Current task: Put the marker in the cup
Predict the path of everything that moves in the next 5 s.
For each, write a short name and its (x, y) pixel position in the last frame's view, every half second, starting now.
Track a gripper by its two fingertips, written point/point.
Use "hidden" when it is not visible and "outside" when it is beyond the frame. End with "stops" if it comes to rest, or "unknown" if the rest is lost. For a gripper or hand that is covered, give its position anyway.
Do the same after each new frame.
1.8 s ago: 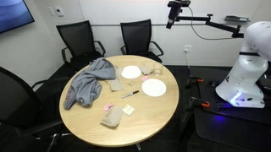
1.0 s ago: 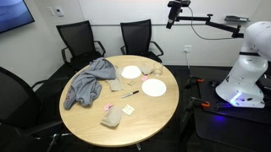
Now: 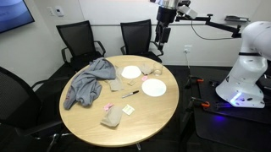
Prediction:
gripper: (156, 42)/(159, 49) (145, 56)/(149, 64) (135, 67)/(140, 76) (131, 72)/(136, 81) (132, 77)/(136, 86) (135, 82)/(139, 90) (131, 85)/(136, 94) (127, 87)/(131, 96) (125, 89)/(128, 97) (125, 90)/(128, 97) (126, 91)/(128, 96)

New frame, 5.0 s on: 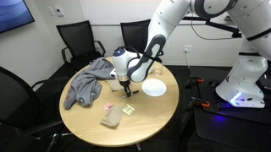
black and silver marker: (130, 94) (130, 94) (130, 84) (129, 72) (131, 62) (135, 56) (134, 54) (133, 51) (133, 45) (132, 41) hidden
gripper: (126, 91)/(128, 96) (128, 94)/(129, 95) (126, 87)/(127, 88) (127, 72)/(127, 73) (129, 60)/(128, 62) (134, 55)/(134, 57) (134, 56)/(134, 57) (131, 51)/(130, 52) (133, 43)/(131, 44) (133, 37)/(131, 38) (137, 35)/(135, 35)

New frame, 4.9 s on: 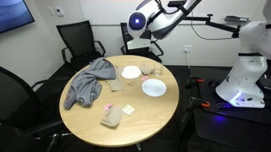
gripper: (135, 35)/(133, 35) (142, 34)/(140, 34) (148, 34)/(146, 34) (153, 39)/(151, 39) (154, 42)/(153, 42) (155, 41)/(153, 41) (158, 40)/(156, 40) (161, 43)/(159, 43) (162, 47)/(160, 47) (162, 53)/(160, 53) (159, 53)/(158, 53)

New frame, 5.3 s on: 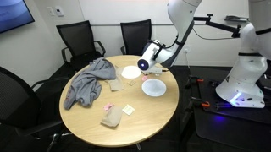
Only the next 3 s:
gripper: (159, 55)/(158, 54) (159, 57)/(157, 57) (159, 59)/(155, 59) (160, 59)/(150, 59) (156, 55)/(145, 56) (152, 52)/(141, 53) (151, 51)/(139, 52)

